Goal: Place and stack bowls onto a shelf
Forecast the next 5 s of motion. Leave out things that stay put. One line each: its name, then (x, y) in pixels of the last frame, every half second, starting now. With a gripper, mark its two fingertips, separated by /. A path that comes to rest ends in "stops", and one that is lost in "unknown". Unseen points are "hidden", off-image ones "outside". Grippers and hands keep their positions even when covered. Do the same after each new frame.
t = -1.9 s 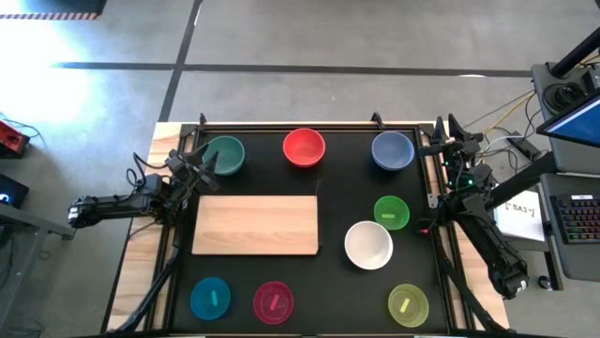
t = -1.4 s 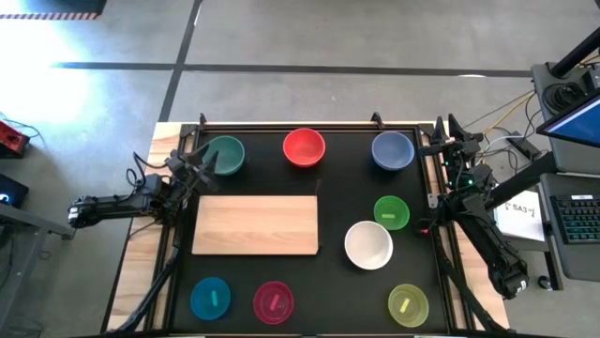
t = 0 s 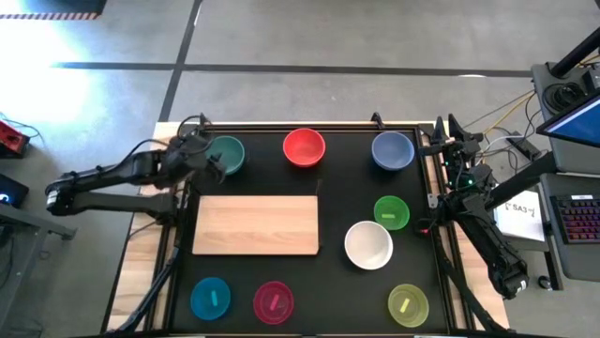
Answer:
teal bowl: (224, 155) (224, 155) (224, 155) (224, 154) (223, 153) (222, 153) (221, 152) (232, 159) (235, 180) (225, 210) (218, 220)
left gripper: (211, 145)/(222, 154) (216, 146)/(228, 156) (221, 149)/(235, 160) (225, 153)/(240, 162) (228, 155)/(239, 162) (230, 156)/(237, 161) (232, 158)/(235, 161) (238, 169)/(242, 172) (238, 192)/(241, 196) (228, 222)/(230, 227) (222, 232)/(224, 237)

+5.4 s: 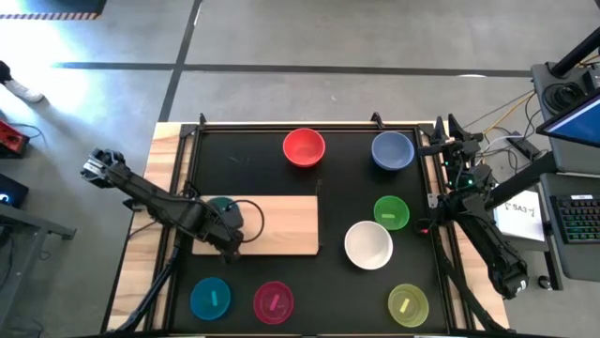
red bowl: (304, 147) (304, 147) (304, 147) (304, 147) (304, 147) (304, 147) (304, 147) (299, 146) (290, 142) (287, 142) (281, 149)
left gripper: (223, 233)/(225, 238) (223, 230)/(227, 240) (230, 220)/(235, 234) (251, 199)/(254, 213) (272, 178)/(273, 192) (290, 158)/(292, 173) (294, 152)/(296, 168) (293, 154)/(294, 166) (289, 155)/(289, 161) (287, 156)/(287, 160) (282, 163)/(282, 168)

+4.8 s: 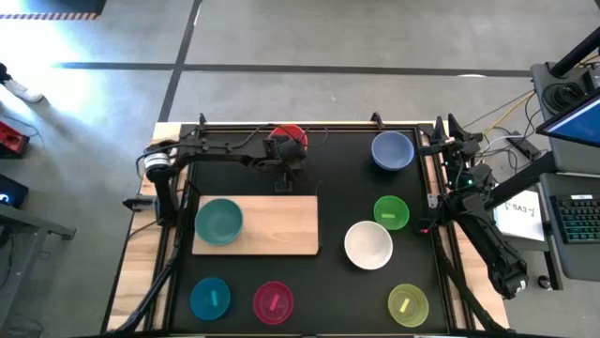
red bowl: (288, 144) (269, 160) (236, 189) (219, 210) (216, 217) (216, 221) stops
left gripper: (288, 158)/(288, 162) (270, 174)/(270, 179) (239, 203)/(240, 208) (224, 224)/(226, 228) (222, 229)/(224, 234) (223, 232)/(226, 237) (222, 227)/(230, 240) (227, 226)/(236, 239) (237, 216)/(246, 229) (242, 210)/(251, 224) (243, 207)/(252, 221)
right gripper: (440, 116)/(450, 114) (440, 116)/(450, 114) (440, 116)/(450, 114) (440, 116)/(450, 114) (440, 116)/(450, 114) (440, 116)/(450, 114) (440, 116)/(450, 114) (440, 116)/(450, 114) (440, 116)/(450, 114) (440, 116)/(449, 114) (429, 121)/(436, 118)

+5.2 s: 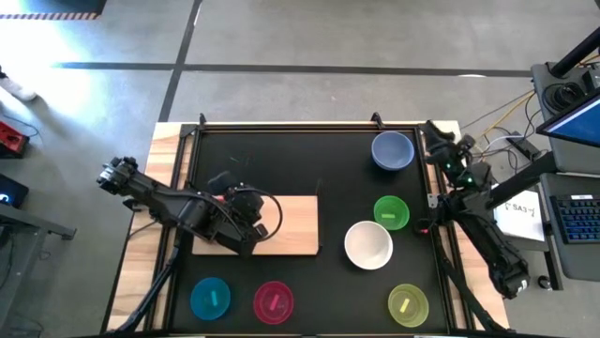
periwinkle blue bowl: (393, 150) (393, 150) (393, 150) (393, 150) (393, 150) (393, 150) (388, 150) (370, 148) (340, 162) (325, 161) (315, 167)
left gripper: (243, 206)/(252, 220) (244, 199)/(253, 213) (243, 198)/(252, 212) (243, 198)/(252, 212) (243, 198)/(252, 212) (243, 198)/(252, 212) (243, 198)/(253, 212) (247, 197)/(255, 212) (258, 196)/(264, 212) (269, 198)/(273, 215) (277, 200)/(280, 217)
right gripper: (424, 124)/(429, 120) (409, 140)/(413, 134) (401, 152)/(404, 143) (394, 157)/(399, 146) (389, 161)/(394, 149) (386, 165)/(391, 154) (385, 162)/(387, 158) (375, 161)/(375, 156) (350, 176)/(349, 171) (334, 179)/(334, 174) (325, 184)/(324, 180)

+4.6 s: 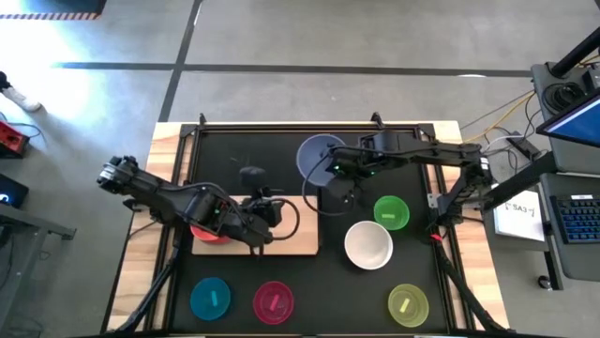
periwinkle blue bowl: (322, 160) (313, 169) (304, 178) (298, 183) (292, 183) (286, 176) (257, 177) (226, 202) (216, 215) (214, 212) (210, 213)
left gripper: (271, 199)/(275, 216) (279, 200)/(281, 218) (285, 201)/(287, 218) (288, 203)/(289, 214) (288, 202)/(289, 209) (285, 197)/(286, 202) (262, 197)/(263, 201) (235, 217)/(237, 221) (226, 228)/(229, 232) (225, 226)/(229, 230) (223, 226)/(229, 233)
right gripper: (332, 178)/(331, 174) (324, 186)/(322, 182) (316, 192)/(314, 188) (312, 194)/(311, 190) (310, 193)/(309, 187) (310, 187)/(307, 174) (324, 177)/(320, 162) (328, 171)/(324, 156) (323, 171)/(319, 156) stops

